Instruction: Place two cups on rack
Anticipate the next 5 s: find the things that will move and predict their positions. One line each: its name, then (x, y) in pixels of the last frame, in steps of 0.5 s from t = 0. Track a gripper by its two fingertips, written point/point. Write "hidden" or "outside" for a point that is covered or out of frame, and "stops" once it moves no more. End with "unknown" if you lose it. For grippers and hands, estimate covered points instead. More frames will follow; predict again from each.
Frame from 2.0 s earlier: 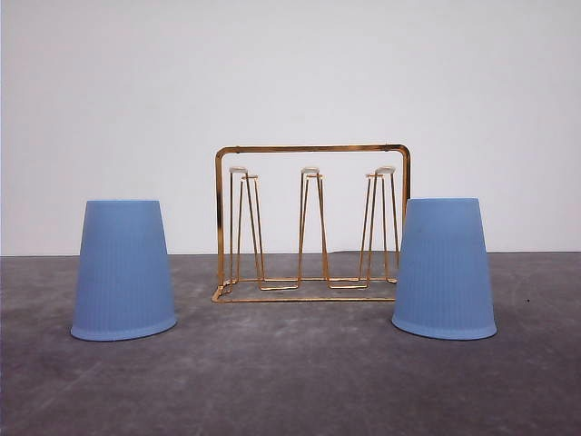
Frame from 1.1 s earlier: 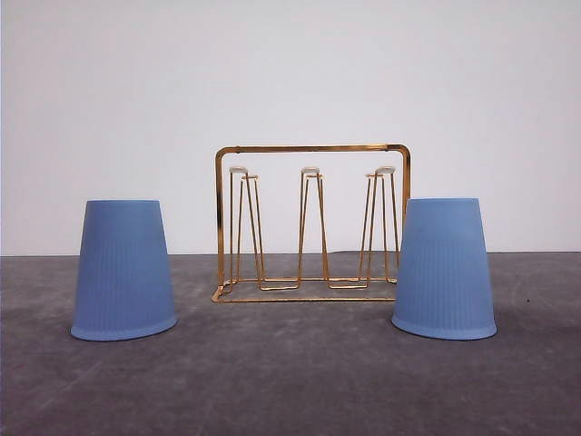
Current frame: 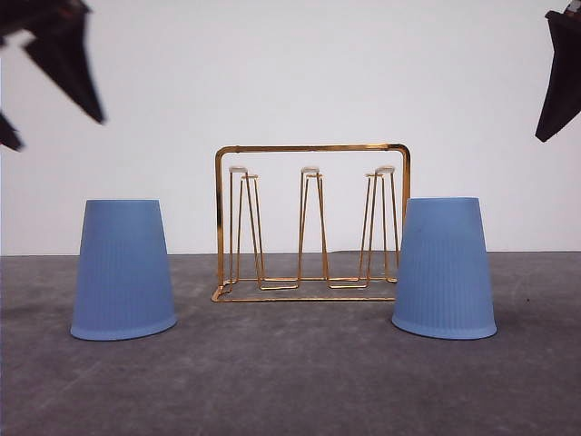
blue ribbed cup: (123, 271) (123, 271) (124, 267) (185, 121) (216, 128) (235, 215) (233, 215) (230, 215) (230, 215) (234, 215) (235, 215)
blue ribbed cup: (444, 270) (444, 270) (444, 270) (444, 270) (444, 270) (444, 270) (444, 270) (445, 270) (437, 226) (418, 115) (399, 145)
robot's left gripper: (43, 145)/(101, 124) (122, 224)/(177, 209) (139, 243)/(165, 236) (194, 76)/(216, 65) (223, 126)/(245, 118) (227, 199)/(267, 187) (225, 161)/(264, 146) (135, 69)/(176, 56) (21, 108)/(72, 99) outside/(54, 132) (12, 133)/(65, 125)
robot's right gripper: (537, 141)/outside (537, 141)/outside (537, 141)/outside (537, 141)/outside (537, 141)/outside (535, 141)/outside (461, 117)/(520, 143) (394, 196)/(450, 217) (390, 242)/(423, 253) (377, 101)/(406, 115) (359, 107)/(386, 114)

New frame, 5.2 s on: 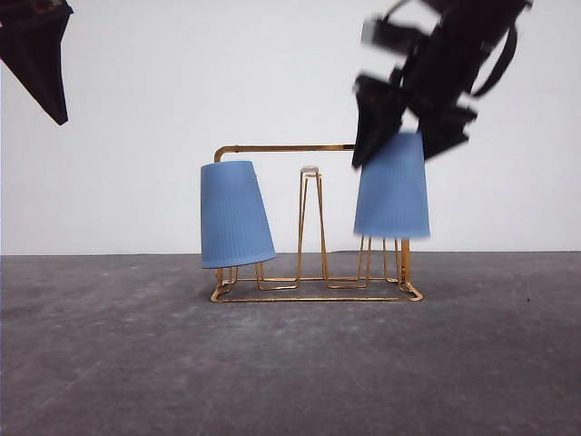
blue ribbed cup: (392, 186) (392, 214) stops
robot's left gripper: (12, 133)/(65, 125) (12, 132)/(65, 124) outside/(11, 128) outside/(23, 125) outside outside outside outside outside outside outside
robot's right gripper: (350, 168)/(380, 175) (348, 162)/(395, 173) (468, 78)/(528, 90) (545, 135)/outside (576, 138)/(577, 138) (575, 137)/(577, 138) (575, 137)/(577, 137) (575, 137)/(577, 137) (575, 137)/(577, 137) (573, 134)/(575, 134) (557, 115)/(559, 115)

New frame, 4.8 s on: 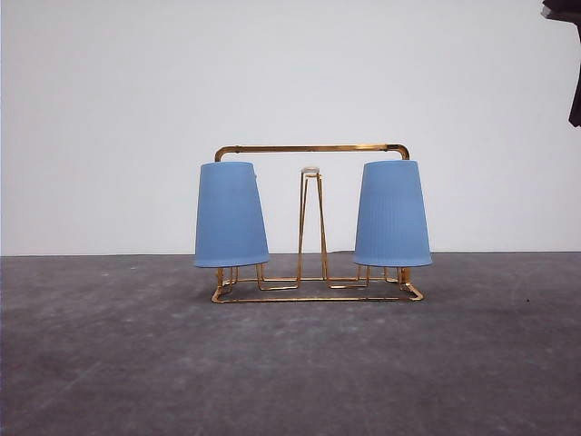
robot's right gripper: (563, 123)/(565, 123) outside outside outside stops

